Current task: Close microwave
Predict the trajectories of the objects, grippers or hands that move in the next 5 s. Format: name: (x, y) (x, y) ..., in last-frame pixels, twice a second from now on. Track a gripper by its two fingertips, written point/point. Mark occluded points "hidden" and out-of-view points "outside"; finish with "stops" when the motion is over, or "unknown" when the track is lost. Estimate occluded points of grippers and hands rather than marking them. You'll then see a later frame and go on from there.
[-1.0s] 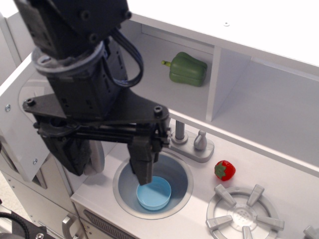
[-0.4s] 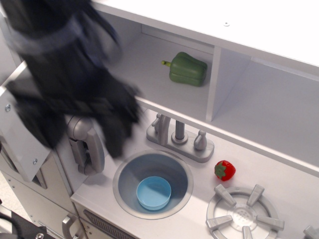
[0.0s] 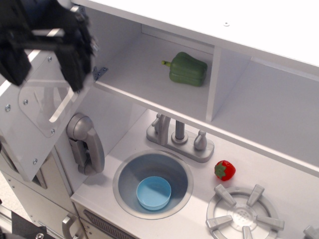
white microwave door with grey handle: (46, 94) (46, 94) (46, 94) (54, 94) (93, 96) (101, 95) (101, 95) (103, 94) (109, 93) (129, 84) (142, 75)
black two-finger gripper: (18, 85)/(78, 91) (3, 64)/(44, 70) (0, 76)/(38, 83) (20, 77)/(66, 83) (75, 64)/(124, 65) (84, 96)/(136, 102) (42, 150)/(95, 167) (19, 132)/(70, 140) (44, 107)/(93, 107) (80, 95)/(126, 95) (109, 97)/(152, 98)

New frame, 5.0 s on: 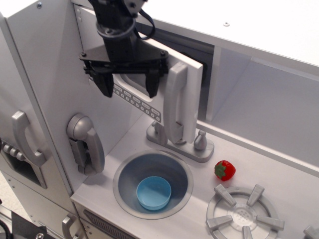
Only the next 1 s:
black two-finger gripper: (109, 97)/(152, 98) (112, 103)/(155, 104) (116, 108)/(158, 109)

